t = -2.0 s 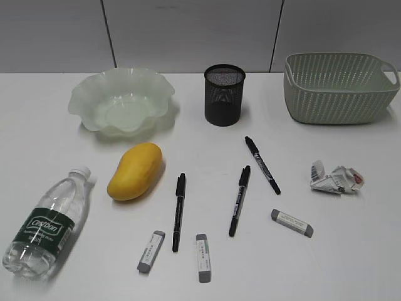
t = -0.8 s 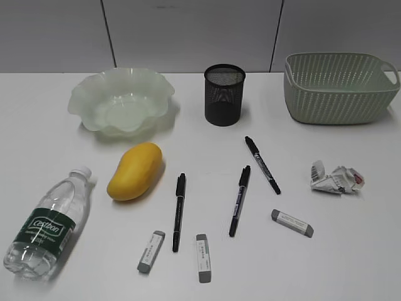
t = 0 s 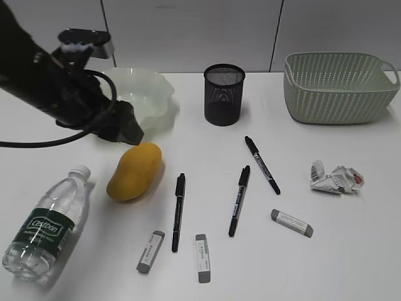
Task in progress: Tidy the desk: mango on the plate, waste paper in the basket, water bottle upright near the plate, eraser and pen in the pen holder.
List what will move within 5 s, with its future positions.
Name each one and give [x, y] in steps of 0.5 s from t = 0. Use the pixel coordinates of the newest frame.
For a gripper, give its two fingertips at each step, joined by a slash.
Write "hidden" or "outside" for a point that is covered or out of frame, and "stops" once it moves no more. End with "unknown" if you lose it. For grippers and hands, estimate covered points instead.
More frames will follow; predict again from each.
yellow mango: [135, 171] [136, 171] [139, 149] [139, 78] [129, 88] [135, 95] stops
crumpled waste paper: [336, 179] [336, 179] [336, 179] [336, 179] [336, 179] [336, 179] [336, 179] [336, 179] [336, 179] [335, 175] [331, 154]
robot's left gripper: [106, 129]/[136, 137] [125, 156]/[152, 164] [129, 155]/[156, 163] [119, 38]/[149, 45] [117, 74]/[142, 80] [100, 52]/[130, 59] outside outside stops
robot's right gripper: outside outside outside outside outside outside outside outside outside [350, 170]/[376, 163] [364, 119]/[365, 119]

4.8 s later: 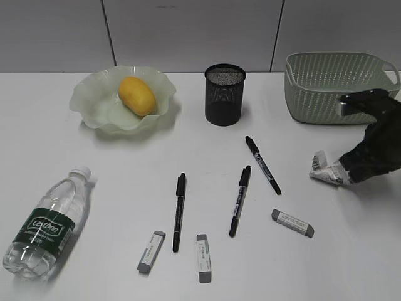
crumpled waste paper: [333, 170] [328, 129] [324, 98] stops
water bottle with green label: [48, 224] [48, 224] [48, 224] [48, 224] [48, 224] [48, 224] [50, 217] [59, 189] [68, 162] [77, 145] [84, 144]
robot's left gripper: outside outside outside outside outside outside outside/[32, 147] [51, 182]/[80, 190] [67, 168]/[86, 172] [60, 119]/[78, 123] [71, 119]/[90, 124]
robot's right gripper: [356, 179]/[360, 178] [359, 34]/[359, 34] [335, 69]/[364, 64] outside outside outside stops

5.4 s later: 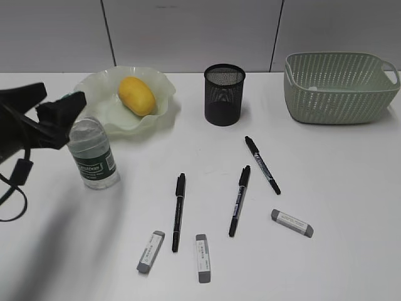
black marker pen: [263, 165] [263, 165] [263, 165] [263, 165] [263, 165] [264, 164] [266, 164] [256, 62] [230, 44] [227, 69] [230, 87]
robot's left gripper: [46, 89]/[81, 97] outside outside stops
robot's right gripper: outside outside outside outside [295, 165]/[312, 160] [249, 137]/[264, 133] [250, 149]/[256, 147] [250, 36]/[257, 34] [222, 20]/[229, 19] [214, 42]/[240, 37] [353, 139]/[381, 128]

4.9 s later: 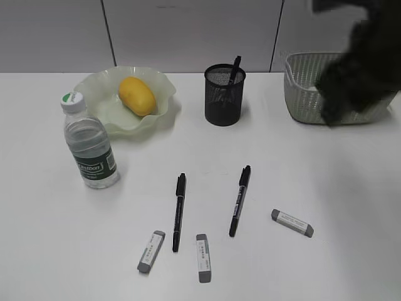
black marker pen: [179, 212] [179, 212] [179, 212] [179, 212] [179, 212] [194, 159] [209, 106] [225, 54] [222, 86] stops
grey eraser with white sleeve: [151, 251] [151, 251] [151, 251] [151, 251] [151, 251] [126, 249] [101, 247] [76, 244] stops
robot's left gripper: outside outside outside [152, 143]/[177, 152] [172, 182]/[192, 189] [194, 156]/[200, 158] [226, 2]/[231, 2] [226, 25]/[231, 26] [205, 7]/[226, 10] [36, 78]/[53, 84] outside
robot's right gripper: [312, 101]/[340, 92] outside outside stops

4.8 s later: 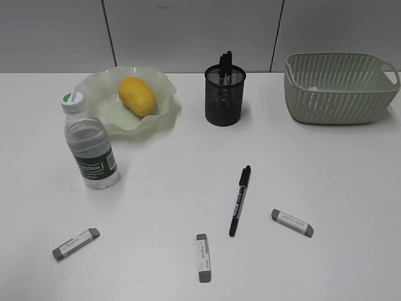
black marker pen: [239, 201] [239, 201] [239, 201] [239, 201] [239, 201] [237, 123] [234, 45] [229, 36] [221, 69] [217, 88] [217, 88]
robot's right gripper: outside outside [310, 162]/[332, 156] [242, 169]/[266, 173] [233, 165]/[253, 167] [236, 179]/[243, 180] [229, 32]/[236, 31] [227, 14]/[233, 12] [216, 37]/[233, 32] [328, 48]/[356, 39] outside

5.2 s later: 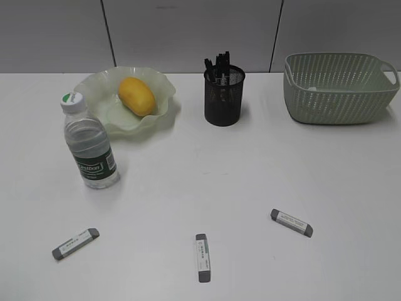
grey eraser with white sleeve: [75, 244] [75, 244] [75, 244] [92, 217] [123, 168] [207, 79] [223, 82] [227, 96] [231, 105] stops
robot's left gripper: outside outside [63, 215]/[78, 235] [87, 223]/[96, 236] [132, 137]/[139, 141] [219, 27]/[226, 30] [234, 38]/[240, 41] [215, 46]/[232, 52] [185, 38]/[199, 42] outside/[2, 191] outside

